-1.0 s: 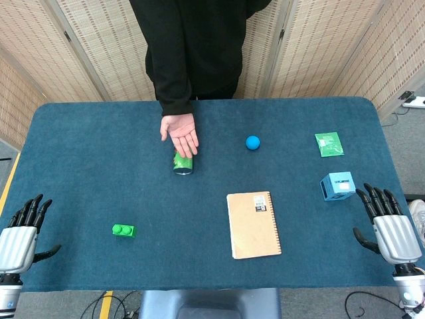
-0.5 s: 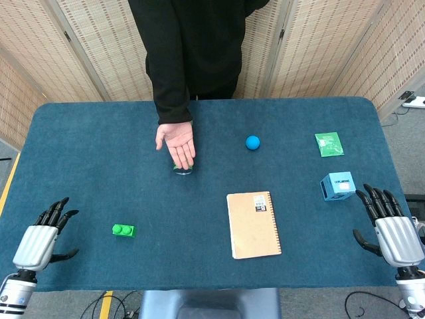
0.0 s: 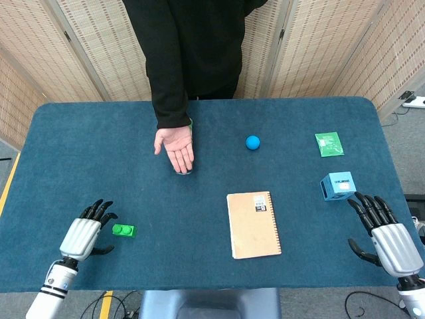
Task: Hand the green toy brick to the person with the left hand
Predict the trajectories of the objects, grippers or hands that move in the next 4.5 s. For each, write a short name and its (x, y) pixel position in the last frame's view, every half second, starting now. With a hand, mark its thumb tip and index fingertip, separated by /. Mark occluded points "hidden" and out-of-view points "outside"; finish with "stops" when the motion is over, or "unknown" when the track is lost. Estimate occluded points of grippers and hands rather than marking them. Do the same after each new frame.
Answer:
green toy brick: (124, 231) (124, 231) (123, 230) (125, 226) (140, 211) (178, 174) (193, 153) (189, 142) (185, 138) (183, 138)
left robot hand: (114, 247)/(118, 217) (123, 237)/(124, 217) (123, 236)/(120, 224) (128, 232)/(122, 222) (142, 219)/(137, 207) (180, 182)/(177, 170) (196, 161)/(193, 149) (192, 162)/(197, 126) (175, 184)/(182, 135) (147, 211)/(151, 159)
right robot hand: (349, 239)/(348, 200) (352, 241)/(351, 201) (350, 241)/(350, 201) (349, 242)/(349, 202) (350, 241)/(350, 202) (354, 236)/(355, 195) (361, 232)/(364, 191) (359, 232)/(362, 191) (354, 237)/(354, 196) (351, 241)/(350, 201)
person's hand: (156, 154)/(178, 172) (154, 157)/(176, 175) (155, 157)/(177, 175) (154, 158)/(175, 175) (154, 159)/(176, 176) (155, 158)/(176, 176) (167, 153)/(189, 171) (169, 142)/(189, 160) (169, 143)/(186, 158) (169, 148)/(182, 159)

